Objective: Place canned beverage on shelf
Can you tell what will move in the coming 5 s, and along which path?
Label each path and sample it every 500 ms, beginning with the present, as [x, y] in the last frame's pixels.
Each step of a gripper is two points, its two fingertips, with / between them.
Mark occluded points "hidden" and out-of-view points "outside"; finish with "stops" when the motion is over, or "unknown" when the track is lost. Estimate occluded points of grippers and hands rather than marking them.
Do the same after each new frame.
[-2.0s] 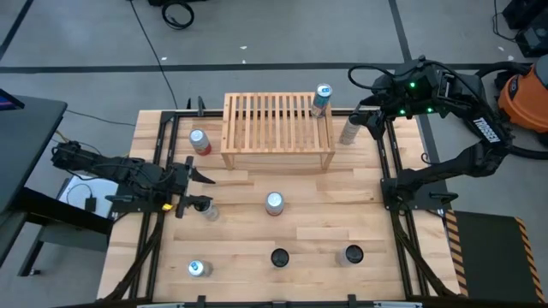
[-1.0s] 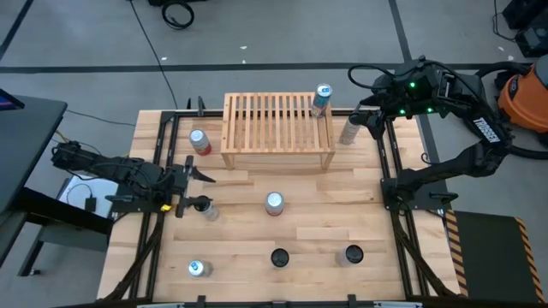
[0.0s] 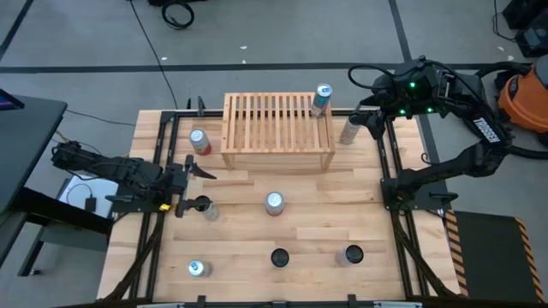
robot's left gripper: [217, 180]/[213, 202] [217, 179]/[214, 201] [218, 190]/[212, 210] [217, 190]/[214, 210] [211, 191]/[210, 210] [208, 191]/[208, 210] [208, 195]/[208, 214] [212, 200]/[212, 220] stops

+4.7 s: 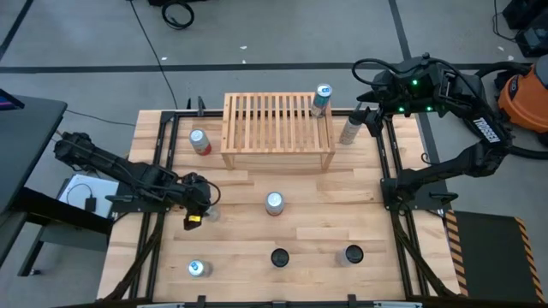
silver can with black lid: [207, 209] [211, 209] [216, 209] [219, 200] [225, 175] [233, 150] [244, 140] [245, 130] stops
robot's left gripper: [207, 200]/[209, 215] [211, 199]/[212, 215] [213, 200]/[214, 213] [219, 193]/[219, 206] [219, 163]/[221, 177] [230, 137]/[233, 151] [242, 128]/[244, 143] [241, 120]/[245, 135] stops
robot's right gripper: [348, 115]/[356, 100] [348, 115]/[356, 100] [348, 115]/[356, 100] [348, 115]/[356, 100] [348, 116]/[356, 100] [348, 116]/[356, 100] [341, 111]/[349, 95] [327, 117]/[334, 102] [314, 132]/[317, 114] [297, 142]/[303, 122] [286, 156]/[290, 133]

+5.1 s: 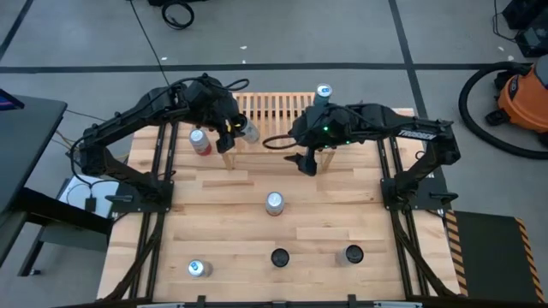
robot's left gripper: [241, 119]/[244, 133] [242, 121]/[245, 135] [246, 123]/[248, 137] [250, 122]/[251, 137] [251, 123]/[252, 137] [253, 122]/[254, 137] [253, 122]/[254, 137] [254, 122]/[254, 139] [254, 122]/[255, 140] [252, 114]/[254, 133] [251, 111]/[254, 130]
robot's right gripper: [284, 158]/[289, 134] [275, 166]/[279, 143] [258, 154]/[264, 129] [253, 147]/[259, 122] [252, 140]/[260, 117] [251, 140]/[258, 119] [252, 139]/[257, 123] stops

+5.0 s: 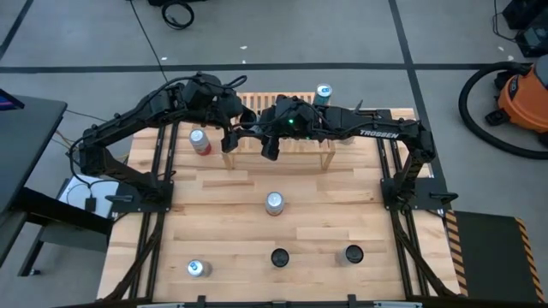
silver can with black lid: [254, 126] [256, 121] [262, 111] [276, 95] [295, 89] [307, 92] [302, 94] [297, 96] [298, 100] [298, 109] [297, 116]
robot's right gripper: [253, 136]/[257, 120] [253, 130]/[260, 115] [260, 121]/[268, 106] [275, 104]/[284, 90] [290, 94]/[300, 79] [303, 103]/[309, 88] [293, 110]/[298, 97] [289, 100]/[295, 90] [291, 104]/[297, 94] [290, 111]/[296, 100] [289, 120]/[296, 109]

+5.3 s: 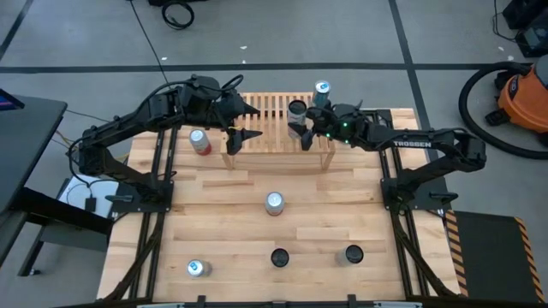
robot's right gripper: [289, 122]/[296, 111] [290, 120]/[299, 108] [289, 121]/[299, 107] [289, 123]/[298, 108] [293, 120]/[302, 106] [298, 122]/[308, 107] [306, 129]/[313, 115] [305, 137]/[307, 131] [304, 135]/[304, 135] [303, 134]/[303, 134] [294, 142]/[294, 142]

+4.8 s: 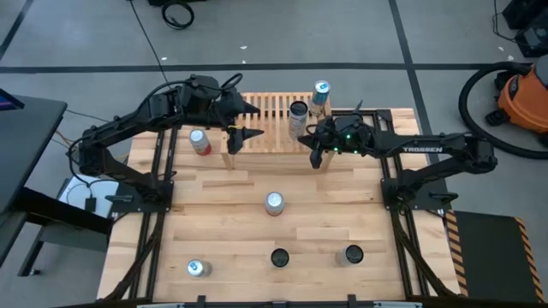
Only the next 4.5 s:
silver can with black lid: [297, 120] [297, 120] [298, 118] [299, 112] [300, 111] [300, 111] [300, 111] [297, 109] stops
robot's right gripper: [297, 139]/[297, 139] [295, 138]/[295, 138] [296, 132]/[296, 132] [299, 126]/[299, 126] [299, 129]/[299, 129] [302, 127]/[302, 127] [304, 126]/[305, 125] [303, 123]/[303, 123] [300, 128]/[300, 128] [300, 123]/[300, 123]

